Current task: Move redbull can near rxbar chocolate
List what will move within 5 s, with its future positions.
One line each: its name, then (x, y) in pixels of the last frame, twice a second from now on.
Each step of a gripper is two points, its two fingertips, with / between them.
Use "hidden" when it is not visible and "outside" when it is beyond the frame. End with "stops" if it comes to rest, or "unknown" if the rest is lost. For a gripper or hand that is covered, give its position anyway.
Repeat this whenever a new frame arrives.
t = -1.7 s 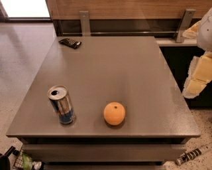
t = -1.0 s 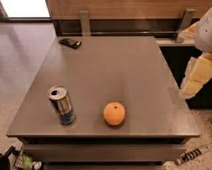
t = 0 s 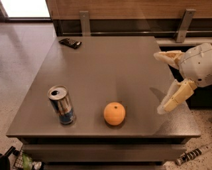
blue and silver Red Bull can: (62, 105) (62, 105) (62, 105) (62, 105) (62, 105) (62, 105) (62, 105) (62, 105) (61, 105) (61, 105) (64, 94)
robot gripper: (160, 111)/(155, 55) (151, 110)/(153, 52) (147, 110)/(151, 52) (126, 115)/(133, 59) (103, 120)/(113, 65) (82, 125)/(93, 70) (64, 129)/(76, 73) (54, 126)/(66, 79) (47, 112)/(58, 90) (47, 110)/(57, 91) (51, 96)/(59, 80)

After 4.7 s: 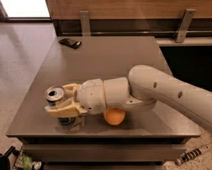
blue and silver Red Bull can: (60, 105) (65, 88) (70, 72) (75, 57) (80, 46) (85, 35) (85, 29) (84, 26) (83, 24) (85, 29) (86, 34)
robot gripper: (47, 109)/(56, 91) (53, 90)/(60, 74) (59, 71)/(65, 58) (65, 55)/(69, 44) (70, 43)/(74, 34) (75, 31)/(79, 25) (76, 25)/(80, 20) (75, 22)/(79, 17) (74, 20)/(80, 16) (76, 25)/(83, 21) (77, 30)/(85, 26)

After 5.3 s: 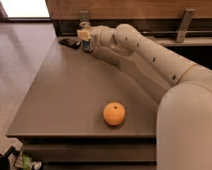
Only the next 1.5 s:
robot gripper: (78, 33)/(86, 29) (78, 33)/(86, 29) (74, 36)/(87, 27) (70, 40)/(88, 26)

